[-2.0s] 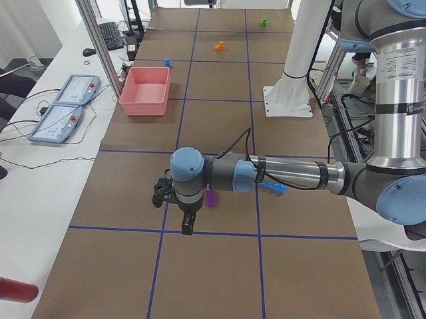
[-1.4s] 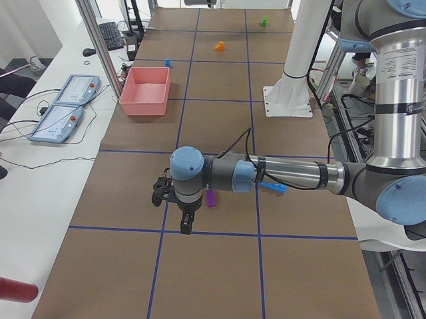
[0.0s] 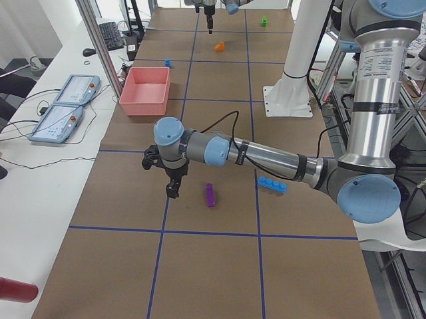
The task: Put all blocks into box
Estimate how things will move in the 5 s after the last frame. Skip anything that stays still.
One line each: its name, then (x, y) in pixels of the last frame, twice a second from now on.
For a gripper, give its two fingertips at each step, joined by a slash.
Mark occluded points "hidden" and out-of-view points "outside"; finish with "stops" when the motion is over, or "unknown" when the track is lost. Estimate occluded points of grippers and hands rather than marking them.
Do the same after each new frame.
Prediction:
orange block: (219, 47) (219, 47) (219, 47) (219, 47) (217, 44) (214, 39) (208, 31) (202, 25) (196, 21) (192, 18) (187, 20)
robot's left gripper: (176, 195)/(184, 175) (175, 194)/(184, 174) (175, 194)/(184, 174) (175, 193)/(183, 173) (175, 192)/(183, 172) (182, 182)/(189, 163) (193, 185)/(206, 171) (196, 187)/(214, 178) (201, 189)/(219, 181) (200, 194)/(217, 186) (201, 196)/(218, 188)
robot's right gripper: (211, 35)/(209, 30) (214, 42)/(212, 37) (218, 49)/(215, 43) (221, 50)/(219, 44) (222, 48)/(221, 46) (216, 41)/(216, 39) (211, 33)/(210, 31) (205, 29)/(205, 28) (199, 25)/(199, 24) (195, 22)/(196, 21) (193, 20)/(193, 19)

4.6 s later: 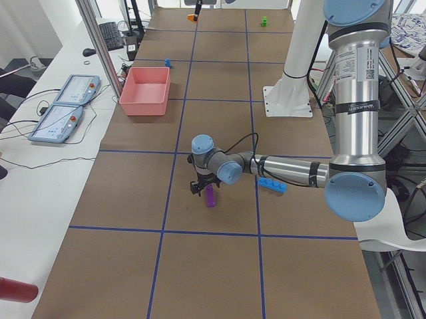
orange block: (192, 18) (186, 20) (180, 22) (167, 36) (155, 53) (154, 66) (154, 79) (154, 83) stops
purple block: (210, 195) (212, 192) (214, 190) (215, 180) (214, 163) (205, 134) (196, 105) (172, 82) (152, 73) (149, 79) (146, 84)
robot's left gripper: (200, 195)/(217, 187) (202, 195)/(218, 188) (207, 190)/(214, 187) (211, 177)/(216, 173) (209, 168)/(214, 164) (204, 146)/(209, 141) (192, 104)/(195, 99) (166, 82)/(169, 77) (147, 73)/(150, 68) (144, 78)/(147, 74) (143, 85)/(146, 81)
robot's right gripper: (195, 22)/(195, 21) (192, 20)/(192, 19) (185, 23)/(185, 23) (171, 40)/(172, 38) (156, 56)/(157, 54) (152, 70)/(153, 68) (151, 75)/(153, 70) (151, 70)/(153, 63) (159, 60)/(159, 53) (168, 55)/(168, 49) (169, 55)/(168, 48)

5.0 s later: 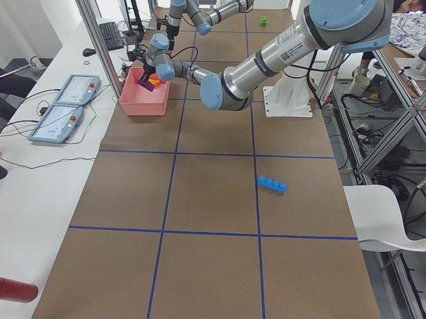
purple block: (146, 84) (149, 92) (152, 98) stops
small blue block: hidden hidden hidden hidden hidden (164, 60) (157, 53) (151, 50) (155, 73) (157, 88) (157, 91)
robot's left gripper: (143, 85)/(146, 81) (140, 85)/(147, 75) (140, 82)/(146, 71) (141, 79)/(148, 67) (142, 93)/(150, 80) (149, 111)/(157, 97) (173, 136)/(182, 121) (206, 163)/(214, 147) (227, 177)/(234, 160) (249, 183)/(254, 167) (258, 189)/(263, 173)
robot's right gripper: (169, 55)/(168, 48) (166, 60)/(165, 52) (167, 65)/(166, 57) (168, 67)/(167, 59) (167, 66)/(167, 63) (162, 61)/(161, 58) (155, 49)/(155, 47) (150, 50)/(151, 48) (149, 64)/(150, 62) (147, 67)/(149, 61) (154, 57)/(157, 51)

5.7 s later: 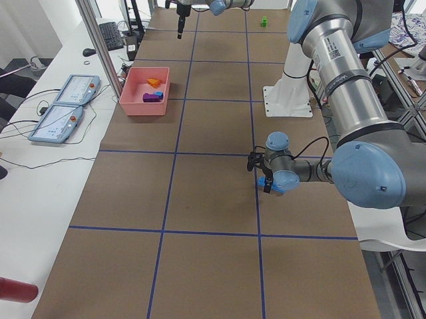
long blue block: (272, 185) (272, 184) (269, 176) (259, 154) (249, 131) (216, 106) (206, 99) (200, 95) (194, 91) (194, 90) (194, 87)
robot's left gripper: (265, 191)/(269, 175) (268, 188)/(271, 176) (269, 181)/(271, 176) (270, 159)/(271, 153) (249, 134)/(250, 128) (212, 106)/(213, 101) (195, 97)/(196, 92) (193, 94)/(193, 89) (192, 93)/(193, 88) (192, 92)/(193, 87) (192, 89)/(193, 84)
robot's right gripper: (179, 39)/(180, 33) (182, 35)/(183, 28) (188, 30)/(188, 23) (198, 24)/(196, 17) (210, 23)/(208, 16) (223, 24)/(221, 18) (239, 20)/(237, 14) (252, 18)/(250, 12) (258, 18)/(255, 13) (257, 19)/(260, 15) (258, 19)/(264, 15)

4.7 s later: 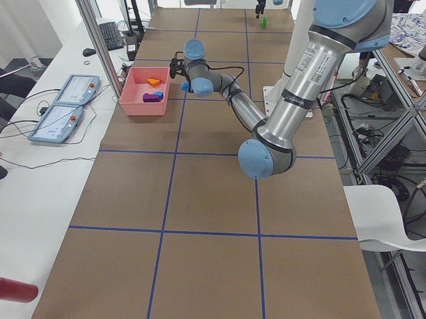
long blue block: (194, 89) (193, 86) (193, 83) (190, 80) (186, 77) (183, 74) (182, 71) (181, 69) stops
robot's left gripper: (192, 91)/(193, 86) (191, 87)/(192, 82) (190, 85)/(191, 80) (189, 81)/(190, 76) (181, 76)/(182, 72) (180, 75)/(181, 71) (179, 74)/(180, 69) (179, 72)/(180, 67) stops

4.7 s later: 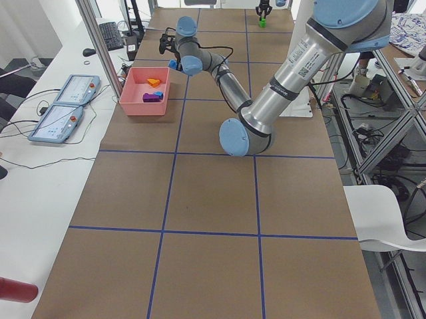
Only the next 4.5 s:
long blue block: (181, 68) (180, 67) (173, 66) (162, 66) (151, 70) (142, 80) (140, 95) (140, 95) hidden hidden
green block: (262, 23) (259, 21) (250, 15) (235, 6) hidden hidden hidden (177, 5) (166, 23) (155, 44)
robot's left gripper: (179, 70)/(180, 65) (179, 69)/(180, 64) (173, 69)/(174, 64) (162, 69)/(162, 64) (149, 69)/(149, 65) (139, 79)/(140, 75) (137, 84)/(139, 73) (132, 98)/(135, 85) (133, 117)/(137, 103) (135, 134)/(140, 121)
robot's right gripper: (260, 21)/(264, 21) (258, 20)/(262, 20) (252, 16)/(255, 17) (237, 5)/(240, 5) outside outside outside (177, 1)/(178, 2) (168, 22)/(169, 22) (158, 45)/(159, 43)

